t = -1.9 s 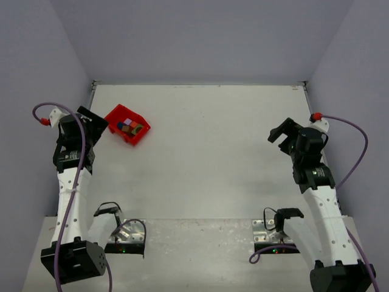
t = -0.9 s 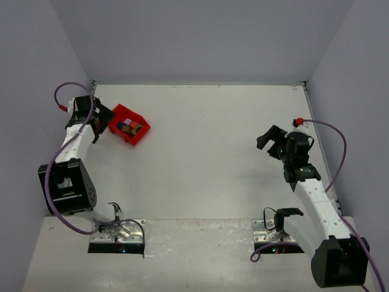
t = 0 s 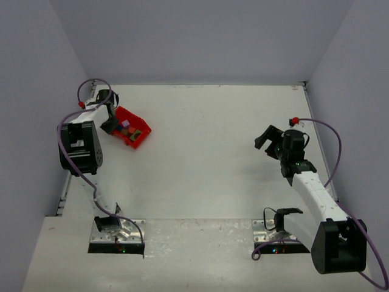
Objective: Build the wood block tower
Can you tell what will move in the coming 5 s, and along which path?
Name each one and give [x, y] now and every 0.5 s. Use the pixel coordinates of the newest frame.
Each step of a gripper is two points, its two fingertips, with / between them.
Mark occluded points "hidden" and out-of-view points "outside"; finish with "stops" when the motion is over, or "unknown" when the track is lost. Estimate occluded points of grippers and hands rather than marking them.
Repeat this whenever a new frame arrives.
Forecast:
red plastic bin: [129, 127] [157, 121] [161, 130] [165, 127] [168, 124] [165, 127] [160, 132] [158, 135] [159, 137] [163, 140] [158, 139]
olive green arch block: [136, 134] [159, 128] [160, 138] hidden hidden hidden hidden hidden hidden hidden hidden
brown rectangular block: [126, 133] [152, 124] [156, 133] hidden hidden hidden [173, 153] [178, 158] [182, 163] stops
orange cube: [132, 130] [158, 121] hidden hidden hidden hidden hidden hidden hidden hidden hidden
light purple cube: [125, 123] [157, 113] hidden hidden hidden hidden hidden hidden hidden hidden hidden
robot's left gripper: [111, 132]/[112, 131] [133, 115]/[134, 114] [139, 120]/[139, 120] [142, 111]/[143, 111] [160, 107]/[160, 108] [162, 110]/[163, 110] [160, 116]/[160, 117] [158, 119]/[158, 119] [165, 120]/[164, 121] [172, 123]/[172, 124] [162, 116]/[162, 117]
robot's right gripper: [257, 139]/[273, 149] [257, 141]/[273, 151] [257, 140]/[273, 151] [258, 141]/[274, 152] [258, 141]/[274, 152] [258, 142]/[275, 153] [258, 145]/[274, 156] stops

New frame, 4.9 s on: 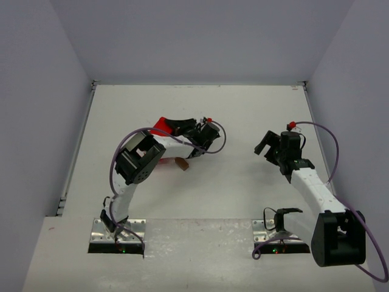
red plastic bin: [158, 139] [157, 139] [156, 140] [154, 141] [144, 138] [151, 137] [154, 137] [145, 109] [129, 97] [127, 109] [126, 117]
robot's left gripper: [165, 119]/[165, 120] [162, 117]/[162, 118] [164, 125]/[164, 125] [163, 125]/[163, 126] [151, 122]/[150, 123] [158, 124]/[158, 125] [159, 124]/[159, 125] [141, 96]/[141, 97] [115, 84]/[117, 84] [107, 115]/[108, 114] [104, 127]/[112, 115]

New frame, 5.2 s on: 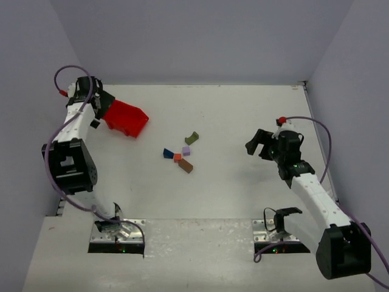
olive green arch block: [191, 138] [191, 138] [191, 138] [191, 138] [194, 136] [204, 134] [208, 143] [208, 145] [208, 145] [196, 129] [195, 132]
robot's left gripper: [100, 121]/[112, 105] [141, 127]/[156, 121] [142, 125]/[157, 119] [146, 126]/[160, 121] [174, 127]/[189, 131] [194, 139]/[206, 150] [202, 145]/[207, 152] [204, 148]/[207, 152] [207, 148]/[210, 151] [195, 135]/[197, 135] [192, 139]/[192, 139]
robot's right gripper: [246, 144]/[263, 149] [208, 139]/[225, 133] [193, 130]/[205, 125] [194, 137]/[198, 135] [198, 134]/[199, 134] [207, 136]/[209, 135] [211, 141]/[213, 141] [212, 143]/[214, 142] [211, 143]/[217, 140] [207, 127]/[226, 120] [204, 136]/[216, 135]

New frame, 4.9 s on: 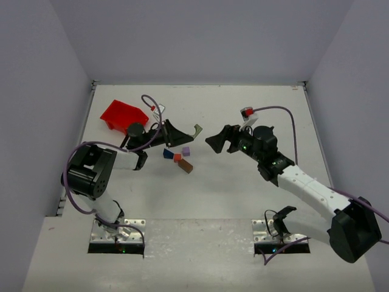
olive green arch block: [196, 132] [193, 132] [191, 133] [190, 132] [189, 131] [198, 127] [230, 144] [230, 151] [230, 153] stops
robot's left gripper: [193, 139]/[193, 139] [190, 138]/[190, 139] [189, 141]/[189, 141] [188, 139]/[188, 140] [187, 139]/[187, 140] [184, 133]/[188, 138] [142, 115]/[159, 110] [134, 122]/[152, 115] [136, 120]/[154, 113] stops
robot's right gripper: [206, 138]/[221, 136] [197, 130]/[203, 127] [193, 131]/[197, 129] [190, 134]/[193, 133] [187, 132]/[188, 132] [195, 128]/[198, 127] [228, 143]/[233, 142] [228, 152]/[232, 148] [231, 157]/[232, 152] [230, 159]/[230, 151] [227, 161]/[228, 141]

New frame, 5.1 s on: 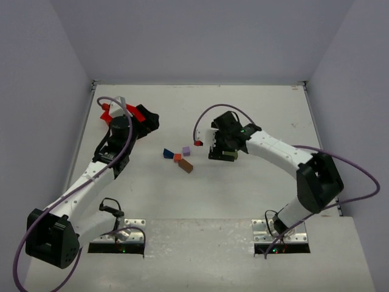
brown rectangular block: [185, 166] [185, 166] [185, 166] [185, 166] hidden hidden hidden [199, 146] [209, 143] [227, 144] [230, 151]
robot's left gripper: [138, 122]/[157, 115] [142, 129]/[159, 120] [141, 131]/[159, 122] [142, 132]/[160, 124] [142, 133]/[160, 124] [142, 133]/[160, 124] [148, 131]/[166, 125] [180, 137]/[196, 140] [180, 136]/[196, 139] [178, 134]/[195, 138] [175, 128]/[193, 130]
robot's right gripper: [224, 156]/[227, 135] [207, 146]/[222, 131] [201, 153]/[218, 143] [189, 160]/[205, 147] [180, 171]/[192, 158] [183, 168]/[187, 164] [186, 164]/[189, 160] [197, 148]/[200, 144] [204, 144]/[208, 140] [223, 151]/[224, 146] [231, 155]/[231, 150]

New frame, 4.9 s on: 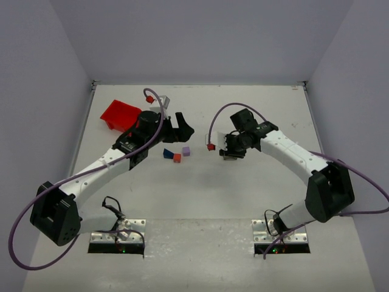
robot's left gripper: [175, 128]/[193, 131] [170, 128]/[189, 129] [162, 123]/[183, 122] [162, 120]/[183, 119] [163, 118]/[184, 118] [164, 119]/[185, 119] [165, 120]/[186, 121] [166, 121]/[186, 122] [166, 121]/[187, 122] [167, 120]/[188, 121] [159, 122]/[180, 119]
robot's right gripper: [230, 156]/[230, 151] [230, 151]/[230, 146] [226, 148]/[226, 142] [231, 153]/[231, 148] [233, 156]/[233, 151] [231, 154]/[231, 149] [231, 156]/[231, 151] [231, 156]/[231, 151] [232, 160]/[231, 147] [231, 160]/[230, 141] [226, 142]/[228, 120]

